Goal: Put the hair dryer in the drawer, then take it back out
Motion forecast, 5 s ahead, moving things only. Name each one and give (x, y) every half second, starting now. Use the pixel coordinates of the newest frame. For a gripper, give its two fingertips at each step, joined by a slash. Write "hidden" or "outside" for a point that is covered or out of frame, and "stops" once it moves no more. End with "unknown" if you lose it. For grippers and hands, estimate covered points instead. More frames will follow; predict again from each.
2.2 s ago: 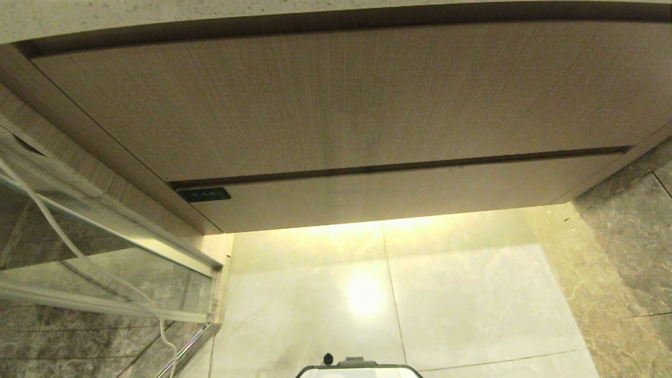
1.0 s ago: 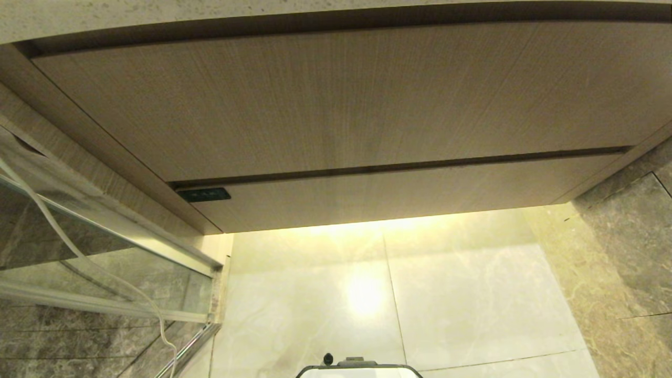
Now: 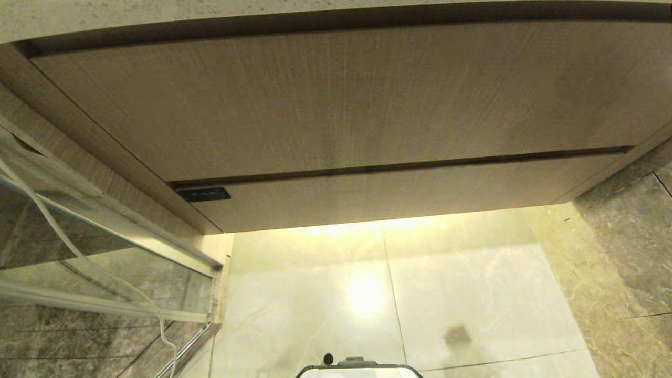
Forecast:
robot's right gripper: outside (534, 235)/(535, 234) (510, 287)/(517, 254) (494, 274)/(501, 223) (467, 246)/(483, 196) (451, 220)/(472, 173) (448, 217)/(467, 172) (450, 216)/(468, 172) (445, 206)/(464, 163) (445, 204)/(463, 163) (446, 210)/(463, 171)

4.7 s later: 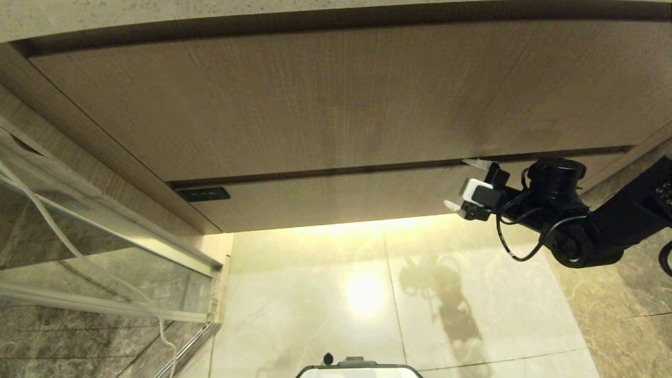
light wooden drawer: (391, 194) (391, 194) (392, 196) (393, 203) (394, 209) (395, 215) (395, 218) (397, 222) (399, 229) (402, 238) (405, 245)
robot's right gripper: (445, 204)/(463, 164) (449, 217)/(464, 177) (461, 224)/(474, 184) (465, 226)/(479, 185) (471, 238)/(483, 195) (473, 239)/(486, 196) (500, 245)/(516, 196) (571, 259)/(601, 203) (614, 274)/(671, 225) (644, 295)/outside outside

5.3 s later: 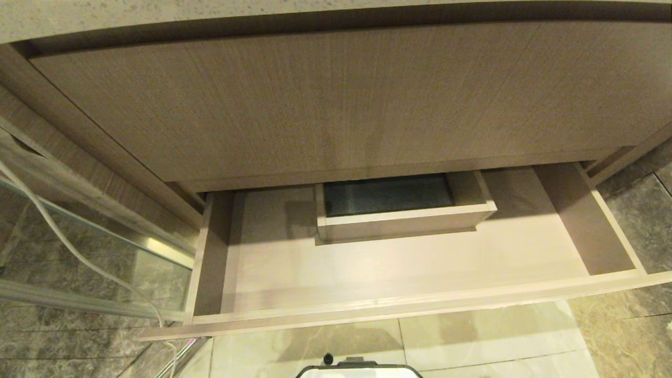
light wooden drawer: (406, 249) (408, 255) (409, 256) (409, 257) (410, 257) (410, 257) (406, 260) (402, 264) (399, 267) (396, 272) (393, 277)
white hair dryer with bundled cord: hidden hidden hidden hidden hidden hidden hidden hidden (627, 6) (603, 32) (580, 58)

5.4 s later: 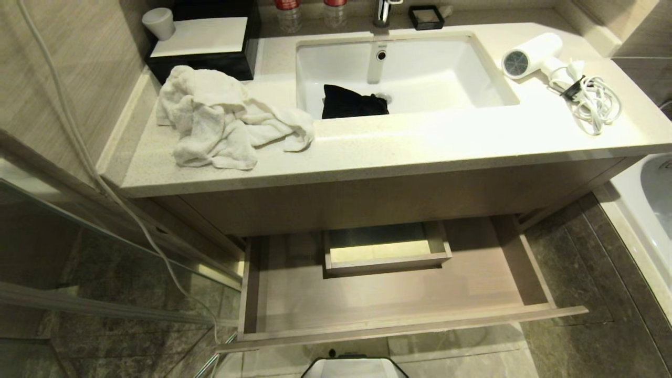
light wooden drawer: (391, 280) (389, 282) (389, 288) (391, 299) (394, 318) (397, 335) (399, 344) stops
white hair dryer with bundled cord: (561, 79) (551, 90) (551, 99) (558, 108) (573, 130) (591, 156) (599, 167) stops
robot's right gripper: outside outside outside outside outside outside outside outside outside outside (671, 217)/outside

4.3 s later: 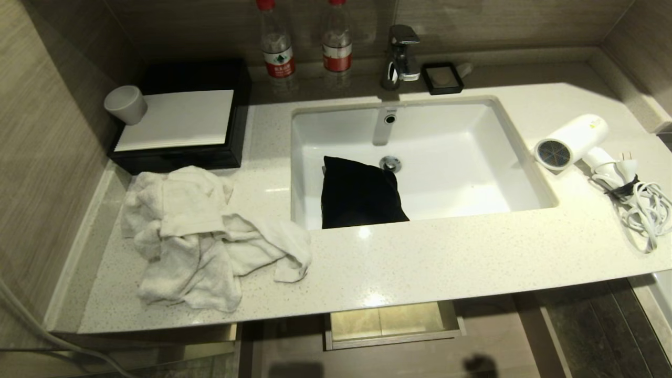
robot's right gripper: outside outside (637, 209)/(669, 206) (637, 190)/outside (621, 189)/(663, 175) (611, 187)/(651, 174) (598, 195)/(634, 180) (595, 195)/(628, 180) (602, 197)/(617, 189) (609, 189)/(625, 181) (631, 182)/(651, 172)

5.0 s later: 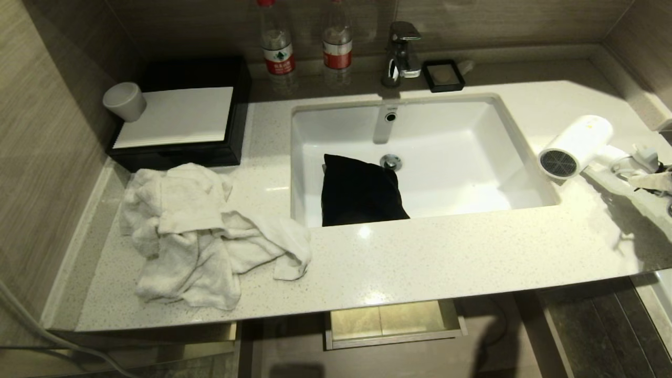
light wooden drawer: (399, 347) (398, 338) (395, 325) (392, 306) (388, 282) (385, 261) (385, 255) (387, 251) (389, 248) (393, 243) (396, 238)
white hair dryer with bundled cord: (612, 162) (614, 159) (615, 160) (615, 163) (615, 166) (614, 171) (612, 178) (609, 184) (607, 195) (607, 199) (607, 202)
robot's right gripper: (631, 182)/(651, 172) (641, 182)/(662, 170) (646, 183)/(669, 170) (650, 190)/outside (653, 194)/outside (653, 199)/outside (652, 207)/outside (650, 214)/outside (646, 225)/(669, 213) (647, 229)/(669, 217) (647, 231)/(669, 219)

